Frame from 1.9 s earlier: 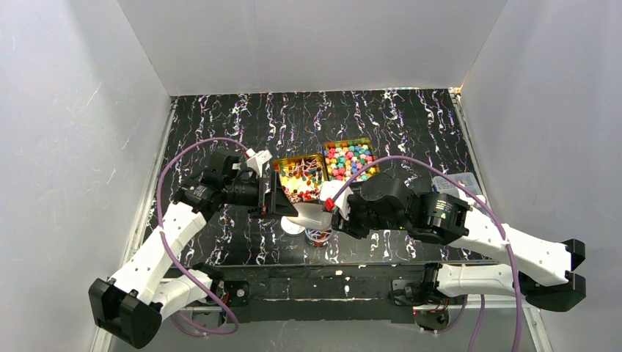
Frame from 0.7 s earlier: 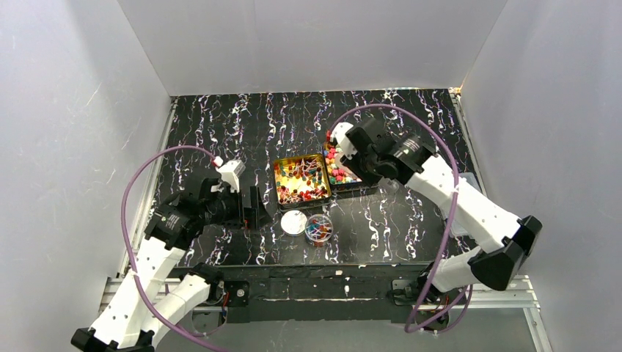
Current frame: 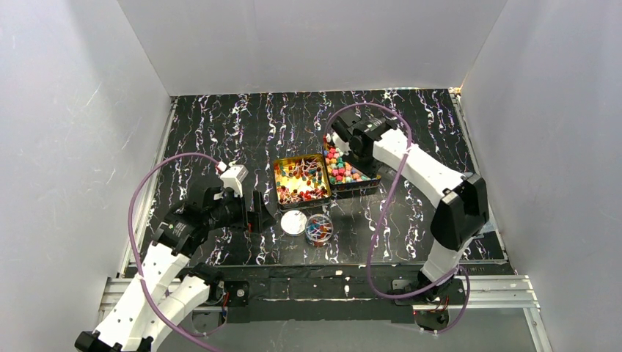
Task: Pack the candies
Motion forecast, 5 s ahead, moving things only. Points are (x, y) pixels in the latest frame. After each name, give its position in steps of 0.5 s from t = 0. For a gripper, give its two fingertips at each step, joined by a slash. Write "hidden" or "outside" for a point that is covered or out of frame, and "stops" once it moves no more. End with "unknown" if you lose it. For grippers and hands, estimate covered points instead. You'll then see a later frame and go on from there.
clear plastic scoop: (359, 161) (356, 160) (353, 160) (351, 162) (350, 163) (350, 166) (353, 166) (355, 165) (357, 162) (349, 169) (345, 195)
robot's right gripper: (375, 174)/(380, 167) (376, 174)/(381, 167) (371, 174)/(375, 167) (362, 171)/(367, 164) (353, 170)/(357, 163) (351, 170)/(356, 164) (353, 171)/(358, 165) (359, 170)/(365, 164) (363, 168)/(370, 162) (355, 181)/(361, 174) (349, 210)/(356, 203)

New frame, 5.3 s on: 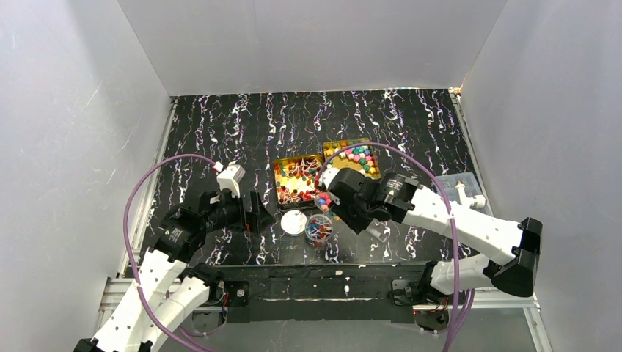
clear plastic scoop: (343, 212) (343, 236) (342, 239) (341, 239) (341, 240) (340, 241) (338, 242) (333, 240) (328, 237) (323, 233) (321, 225)
robot's left gripper: (253, 212)/(275, 219) (253, 213)/(275, 219) (253, 213)/(275, 219) (253, 213)/(275, 219) (253, 213)/(275, 220) (255, 214)/(276, 221) (257, 214)/(278, 221) (262, 217)/(282, 224) (272, 217)/(290, 220) (275, 221)/(291, 219) (276, 222)/(292, 219)
robot's right gripper: (350, 225)/(356, 218) (355, 249)/(361, 241) (352, 250)/(358, 242) (349, 248)/(355, 240) (351, 249)/(356, 241) (350, 249)/(356, 242) (348, 250)/(354, 243) (349, 246)/(356, 239) (344, 248)/(348, 239) (336, 242)/(338, 232) (330, 236)/(332, 226)

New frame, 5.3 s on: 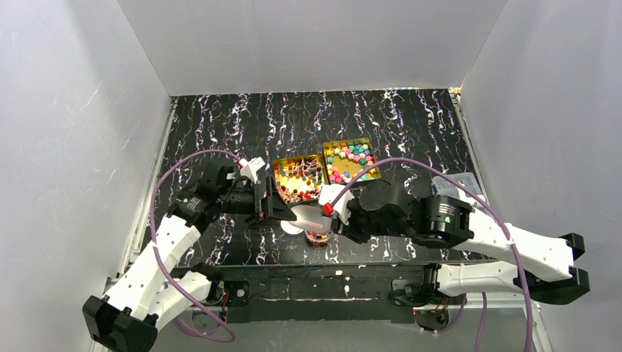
clear plastic scoop: (320, 221) (320, 217) (331, 202) (355, 173) (361, 165) (358, 167) stops
robot's left gripper: (280, 222)/(294, 219) (279, 217)/(295, 214) (264, 211)/(285, 211) (255, 218)/(278, 221) (258, 226)/(279, 230) stops
robot's right gripper: (333, 229)/(336, 218) (332, 226)/(336, 216) (340, 213)/(345, 203) (368, 179)/(374, 171) (374, 170)/(378, 162) (369, 173)/(372, 165) (365, 175)/(368, 167) (359, 177)/(361, 169) (355, 178)/(359, 171) (354, 173)/(359, 166) (359, 167)/(364, 161)

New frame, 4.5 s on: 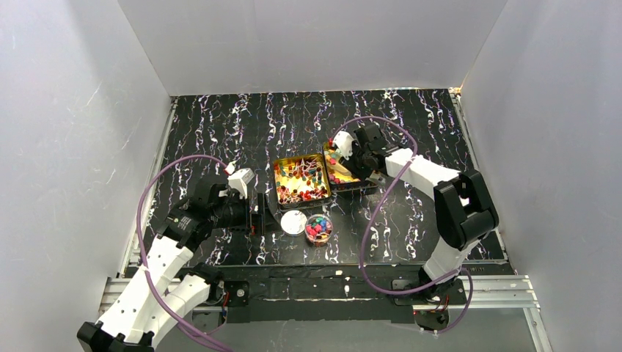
clear plastic scoop: (352, 167) (353, 167) (356, 167) (355, 173) (343, 193) (338, 207) (338, 223) (337, 234) (337, 234) (336, 233) (351, 212)
robot's right gripper: (354, 174)/(358, 168) (357, 170)/(362, 164) (365, 168)/(371, 161) (361, 182)/(366, 175) (350, 205)/(355, 197) (343, 221)/(349, 214) (348, 240)/(354, 232) (351, 248)/(358, 240) (351, 247)/(357, 239) (350, 244)/(356, 236) (358, 223)/(365, 216)

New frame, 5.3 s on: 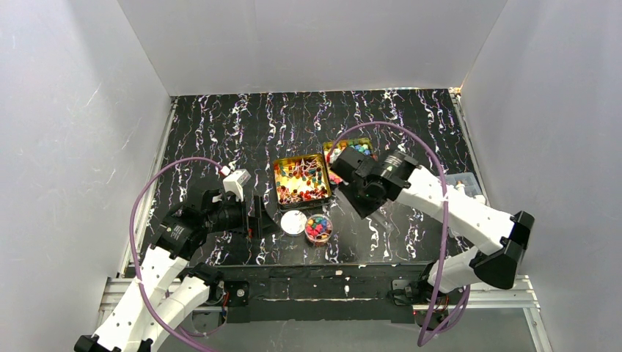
clear plastic scoop: (360, 199) (376, 183) (390, 167) (397, 165) stops
robot's right gripper: (361, 213)/(369, 207) (374, 191)/(383, 188) (392, 171)/(401, 170) (397, 168)/(406, 168) (395, 170)/(404, 171) (395, 170)/(403, 171) (392, 168)/(408, 172) (386, 154)/(409, 157) (357, 161)/(383, 159) (324, 188)/(350, 180) (296, 208)/(320, 194)

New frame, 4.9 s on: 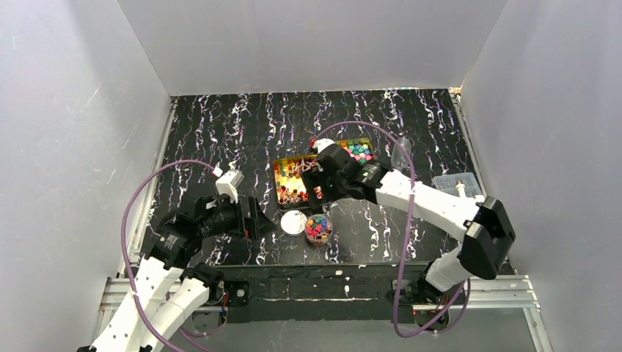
round white lid: (294, 223) (294, 223) (294, 223) (293, 224) (293, 225) (292, 225) (290, 226) (290, 225) (292, 224) (295, 223) (309, 226)
robot's right gripper: (310, 199)/(335, 188) (289, 211)/(312, 197) (286, 223)/(309, 208) (286, 228)/(309, 214) (281, 228)/(304, 215) (280, 229)/(303, 217) (278, 230)/(301, 217) (279, 230)/(300, 216) (277, 234)/(298, 220) (282, 227)/(305, 212) (302, 231)/(325, 215)

